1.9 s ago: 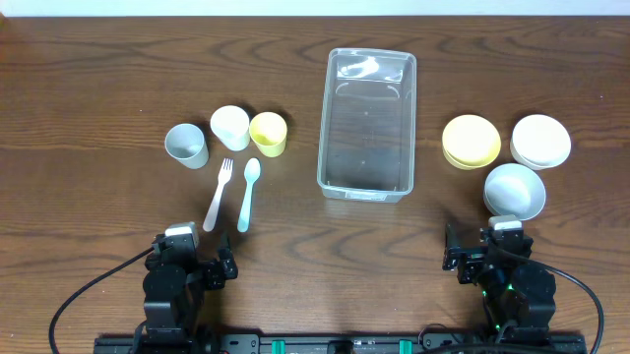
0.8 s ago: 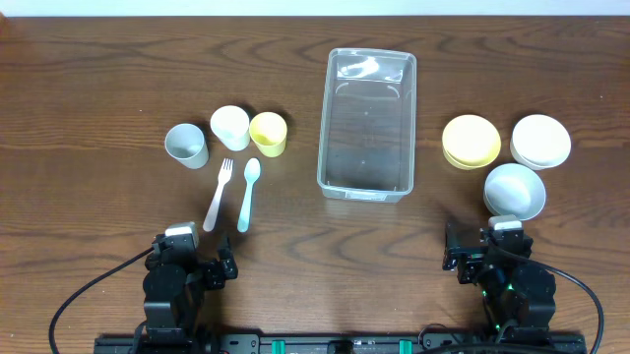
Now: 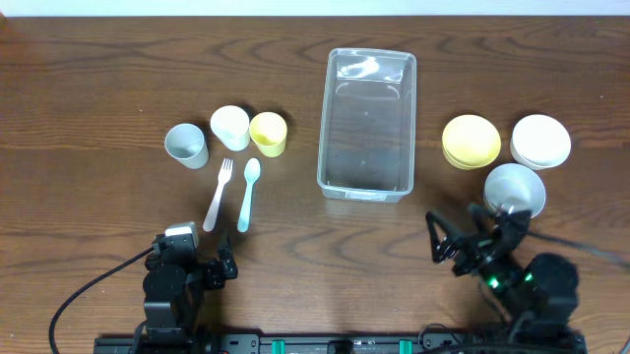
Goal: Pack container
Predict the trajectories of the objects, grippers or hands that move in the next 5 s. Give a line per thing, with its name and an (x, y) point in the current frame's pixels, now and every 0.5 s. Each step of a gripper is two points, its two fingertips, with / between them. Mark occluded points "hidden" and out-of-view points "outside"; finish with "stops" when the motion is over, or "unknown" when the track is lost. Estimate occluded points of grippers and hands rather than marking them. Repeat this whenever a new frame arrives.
grey-blue bowl: (515, 192) (515, 192) (515, 192) (515, 190) (509, 173) (470, 126) (410, 88) (369, 83) (373, 95) (380, 101) (380, 101)
white bowl: (540, 142) (540, 142) (540, 142) (541, 141) (543, 137) hidden (560, 115) stops
robot's right gripper: (444, 196)/(484, 202) (494, 130)/(554, 145) (545, 142)/(598, 166) (533, 173)/(575, 191) (549, 202)/(549, 202) (552, 168)/(552, 168) (432, 90)/(432, 90) (397, 87)/(397, 87) (395, 75)/(418, 83) (565, 82)/(587, 101) (585, 136)/(609, 154)

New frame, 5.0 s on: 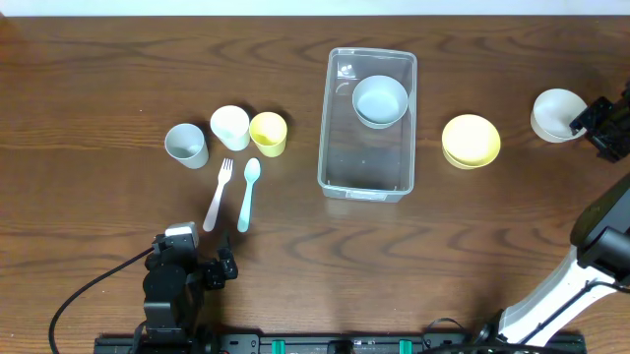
white bowl: (560, 115) (558, 119) (546, 103) (434, 93) (372, 91) (380, 97) stops
yellow bowl: (471, 142) (471, 142) (471, 142) (471, 142) (471, 142) (471, 142) (471, 142) (461, 128) (439, 95) (416, 62) (390, 63)
robot's right gripper: (585, 136)/(609, 154) (570, 144)/(580, 152) (569, 116)/(569, 116) (409, 58)/(409, 58) (405, 86)/(417, 89) (447, 62)/(471, 70) (528, 134)/(553, 146) (505, 153)/(524, 163) (509, 162)/(509, 162) (486, 63)/(486, 63) (413, 84)/(413, 84)

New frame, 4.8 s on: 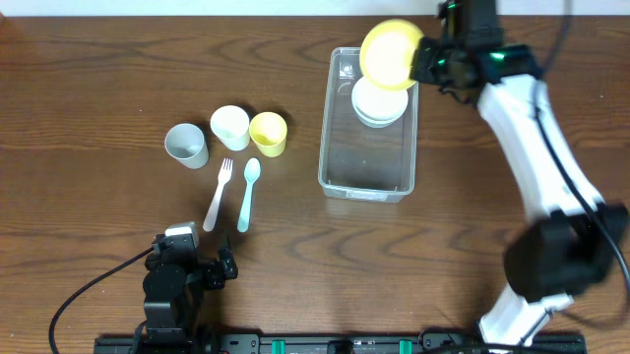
grey-blue bowl: (380, 101) (380, 101) (380, 101) (380, 101) (381, 101) (383, 102) (386, 102) (388, 102) (389, 102) (389, 102) (395, 102)
white bowl: (380, 97) (380, 97) (380, 97) (380, 97) (381, 98) (383, 98) (386, 98) (388, 98) (389, 98) (389, 98) (395, 98)
yellow bowl: (392, 55) (385, 79) (382, 92) (382, 92) (383, 93) (384, 93) (387, 93) (389, 94) (390, 94) (390, 94) (397, 95)
robot's right gripper: (427, 67)/(427, 67) (393, 85)/(417, 91) (506, 62)/(537, 77) (562, 112)/(586, 127) (437, 67)/(459, 70) (377, 79)/(384, 80) (383, 100)/(389, 100) (379, 93)/(392, 93) (359, 74)/(374, 73) (367, 82)/(383, 81) (383, 97)/(383, 97)

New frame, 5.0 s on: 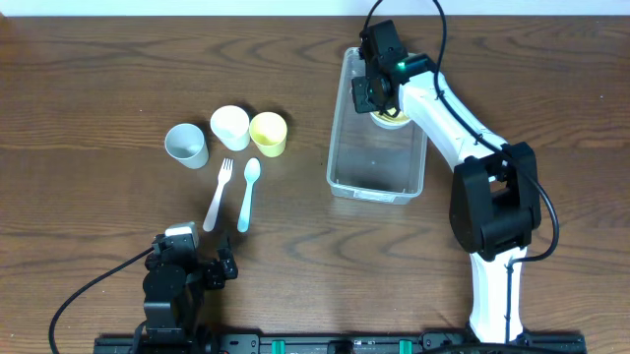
grey-blue cup: (187, 146) (187, 146) (187, 146) (187, 146) (187, 146) (187, 146) (187, 146) (184, 143) (188, 132) (255, 133) (323, 133)
robot's left gripper: (178, 237)/(226, 232) (178, 237)/(226, 232) (178, 237)/(226, 232) (176, 233)/(225, 228) (180, 233)/(226, 224) (157, 158)/(211, 147) (138, 162)/(181, 139) (168, 162)/(172, 160) (158, 103)/(159, 103) (348, 78)/(348, 79) (363, 119)/(364, 120)
robot's right gripper: (381, 96)/(381, 96) (374, 100)/(404, 91) (418, 78)/(463, 78) (565, 103)/(619, 131) (589, 113)/outside stops

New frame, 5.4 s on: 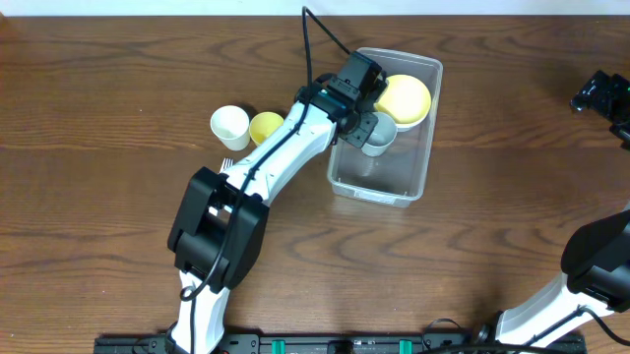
white cup: (230, 128) (230, 128) (233, 127) (247, 119) (271, 88) (319, 108) (368, 127) (377, 129) stops
yellow cup: (269, 134) hidden (270, 134) (278, 133) (285, 136) (285, 136) (285, 136) (285, 136) (284, 137) (285, 129) (312, 100)
robot's left gripper: (350, 116)/(363, 125) (285, 62)/(322, 80) (203, 120)/(234, 117) (225, 134)/(226, 133) (248, 82)/(249, 82) (361, 104)/(362, 105) (345, 108)/(372, 124) (242, 74)/(279, 83) (258, 125)/(279, 127) (267, 144)/(273, 145) (308, 78)/(309, 79)

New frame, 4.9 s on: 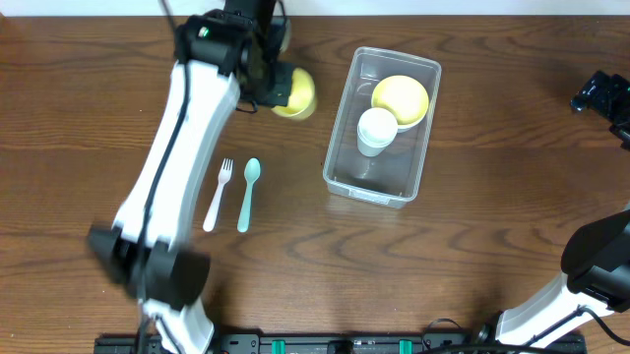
yellow cup: (293, 94) (387, 120) (384, 123) (382, 125) (382, 125) (382, 125) (382, 125) (382, 125) hidden hidden (382, 124)
white plastic fork: (219, 195) (219, 195) (219, 195) (219, 195) (219, 196) (220, 198) (219, 205) (321, 110) hidden (366, 165) (366, 165)
robot's left gripper: (281, 84)/(282, 84) (371, 102)/(372, 103) (352, 108)/(369, 122) (237, 85)/(269, 97) (210, 169)/(226, 170) (216, 194)/(233, 196) (220, 199)/(223, 199) (328, 101)/(330, 103) (376, 151)/(376, 153) (365, 110)/(380, 162) (229, 133)/(274, 150)

